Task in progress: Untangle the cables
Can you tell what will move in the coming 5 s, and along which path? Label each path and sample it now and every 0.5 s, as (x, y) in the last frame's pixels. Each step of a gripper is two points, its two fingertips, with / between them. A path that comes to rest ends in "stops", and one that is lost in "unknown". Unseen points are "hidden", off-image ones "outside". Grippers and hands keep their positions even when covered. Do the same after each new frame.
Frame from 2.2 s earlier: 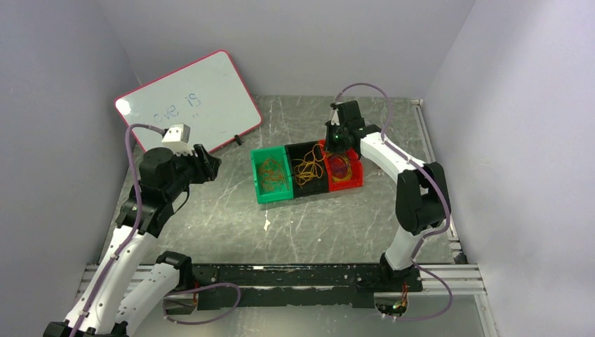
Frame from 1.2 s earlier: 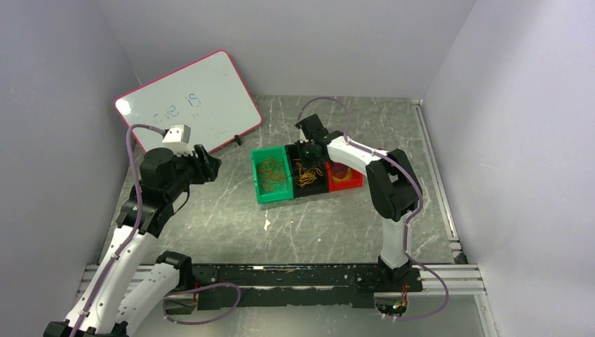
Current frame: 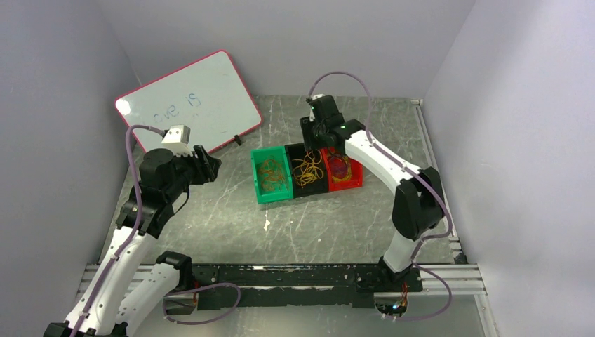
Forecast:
robot's right gripper: (306, 145)/(319, 142) (310, 150)/(318, 149) (311, 153)/(318, 151) (314, 149)/(319, 148) (314, 152)/(316, 151) (312, 159)/(314, 158) (311, 167)/(312, 166) (309, 162)/(312, 160) (306, 155)/(316, 151) (312, 145)/(324, 142) (352, 172)/(362, 175)

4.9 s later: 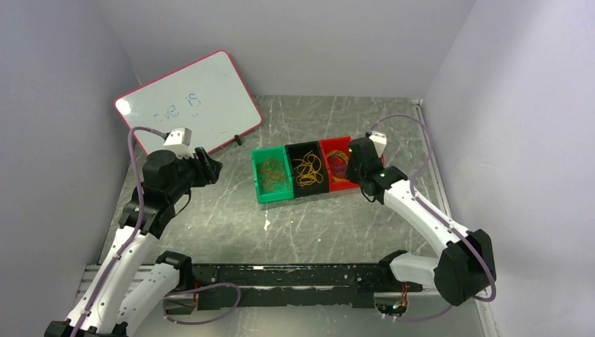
robot's right gripper: (350, 171)/(360, 173) (354, 176)/(361, 179) (353, 174)/(359, 177) (352, 176)/(358, 179) (355, 176)/(357, 176) (353, 173)/(354, 174) (349, 161)/(350, 161) (346, 162)/(348, 162) (348, 154)/(357, 156) (352, 139)/(365, 142) (356, 144)/(383, 150)

